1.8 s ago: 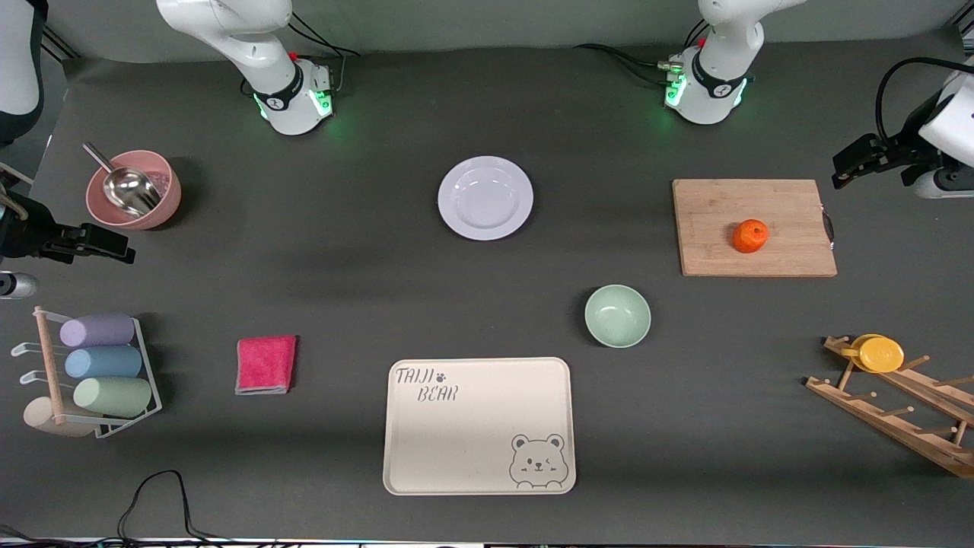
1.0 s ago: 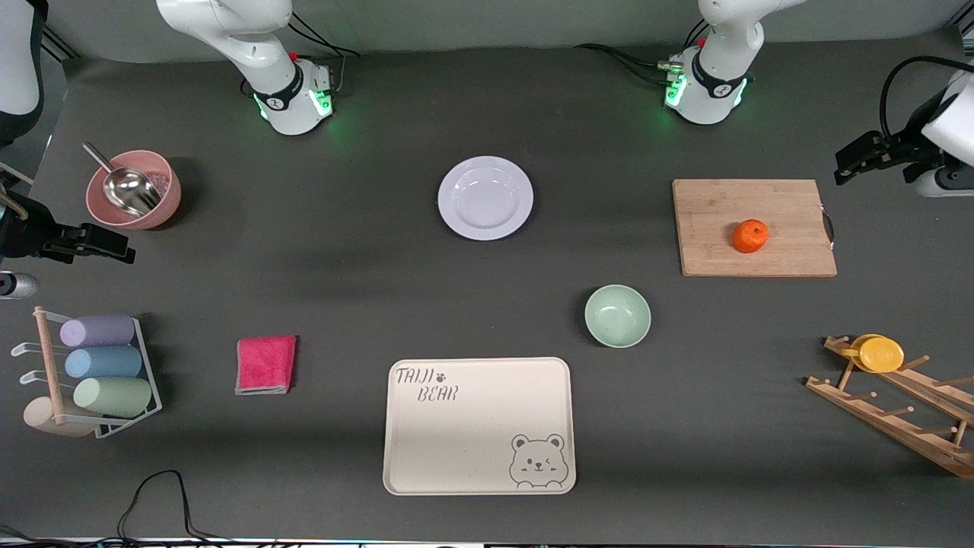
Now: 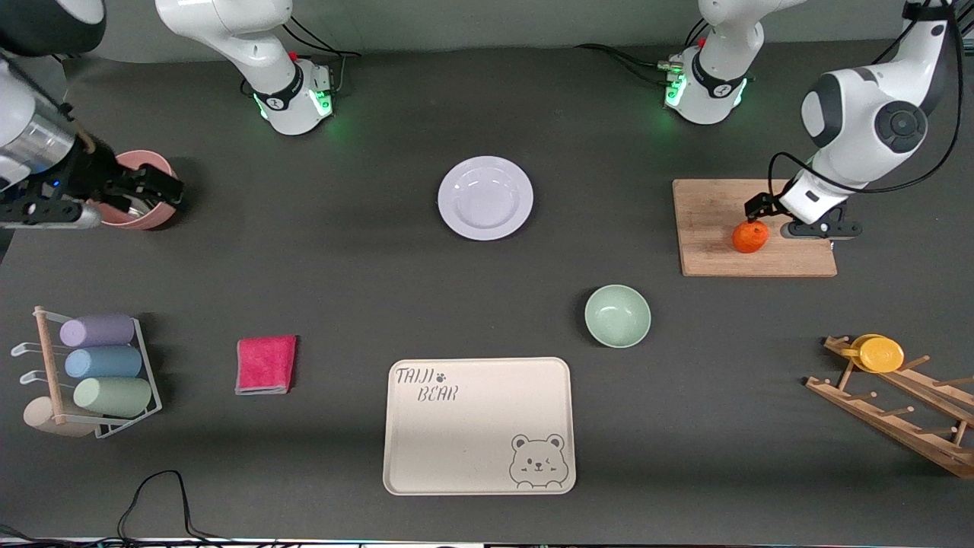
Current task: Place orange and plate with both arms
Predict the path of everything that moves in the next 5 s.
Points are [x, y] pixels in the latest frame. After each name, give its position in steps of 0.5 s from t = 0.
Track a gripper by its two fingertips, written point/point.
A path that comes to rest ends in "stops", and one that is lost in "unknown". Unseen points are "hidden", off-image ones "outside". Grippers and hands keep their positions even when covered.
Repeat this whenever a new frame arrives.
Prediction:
orange: [750, 236] [749, 236] [743, 234] [697, 220] [635, 201] [528, 170] [506, 183] [483, 196] stops
robot's left gripper: [752, 219]/[794, 219] [732, 233]/[771, 234] [732, 237]/[761, 238] [712, 232]/[744, 231] [618, 198]/[652, 192] [514, 176]/[545, 170] [475, 181]/[503, 178] [473, 196]/[500, 192] [466, 199]/[502, 194] [520, 236]/[563, 227] [699, 262]/[750, 255]
robot's right gripper: [131, 208]/[184, 208] [171, 188]/[222, 187] [179, 185]/[226, 184] [169, 187]/[216, 188] [185, 191]/[215, 183] [252, 186]/[268, 171] [299, 192]/[307, 172] [337, 204]/[343, 184] [359, 211]/[365, 192] [392, 208]/[396, 195] [408, 205]/[411, 197]

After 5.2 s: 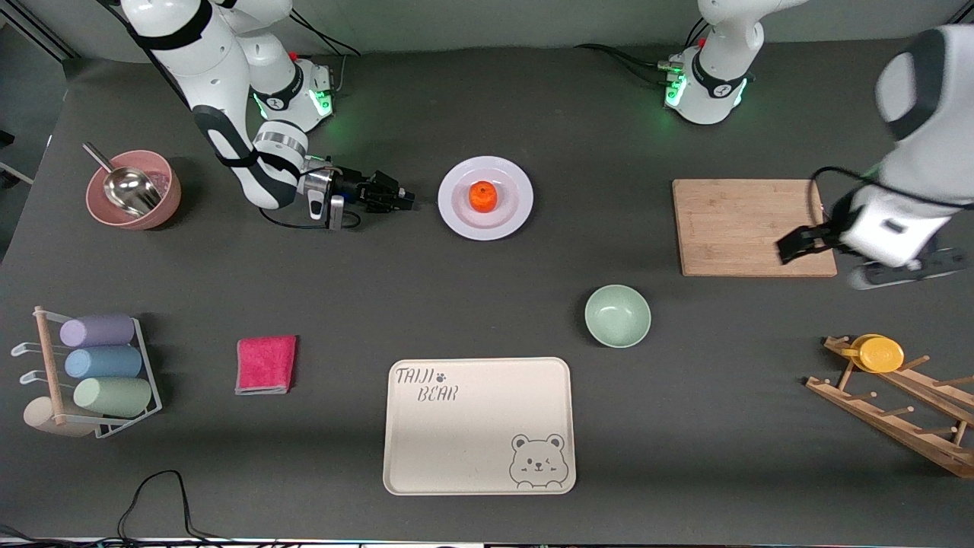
orange: [482, 196] [482, 196] [482, 196] [485, 196] [483, 202] [474, 211] [471, 220] [472, 289] [470, 373] [469, 415] [472, 422]
pale lavender plate: [485, 198] [485, 198] [485, 198] [488, 199] [486, 205] [476, 214] [473, 224] [473, 295] [472, 379] [471, 421] [474, 427]
robot's left gripper: [783, 259]/[838, 248] [863, 240]/[924, 230] [852, 236]/[914, 229] [840, 231]/[901, 224] [830, 226]/[890, 220] [829, 225]/[890, 219] [824, 225]/[885, 219] stops
robot's right gripper: [412, 205]/[414, 198] [434, 201]/[436, 194] [439, 203]/[442, 195] [450, 199]/[451, 198] [450, 205]/[450, 204] [436, 215]/[437, 214] [429, 217]/[429, 216] [428, 294]/[428, 294] [424, 377]/[424, 377] [425, 414]/[425, 414] [433, 421]/[434, 421]

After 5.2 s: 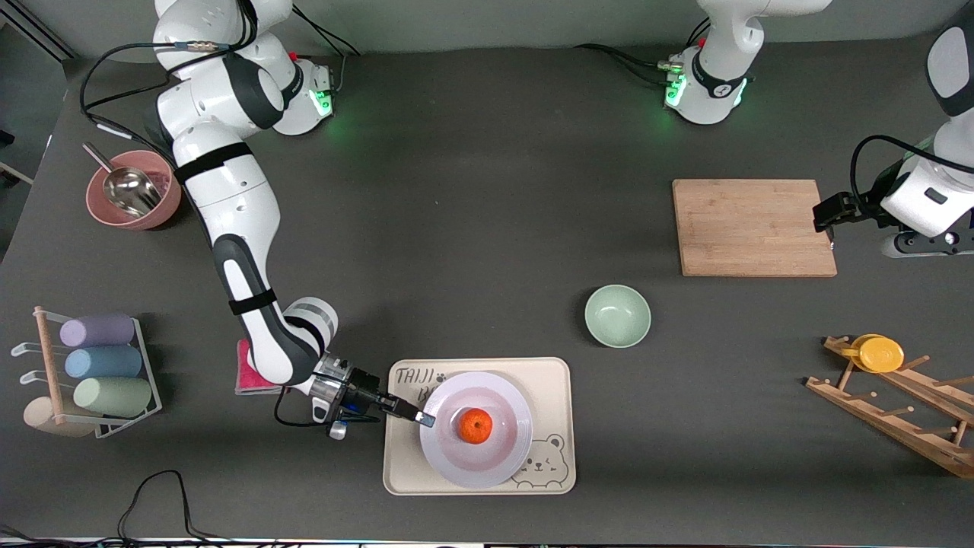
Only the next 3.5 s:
robot's left gripper: [819, 226]/[877, 222] [834, 226]/[892, 220] [835, 227]/[894, 221] [836, 227]/[894, 221] [836, 226]/[894, 221] [841, 227]/[900, 221] [848, 215]/[908, 209] [842, 208]/[902, 203]
robot's right gripper: [433, 422]/[434, 422] [433, 421]/[435, 421] [420, 422]/[425, 422] [393, 414]/[401, 414] [340, 380]/[355, 379] [246, 332]/[278, 324] [140, 288]/[188, 280] [88, 261]/[143, 257]

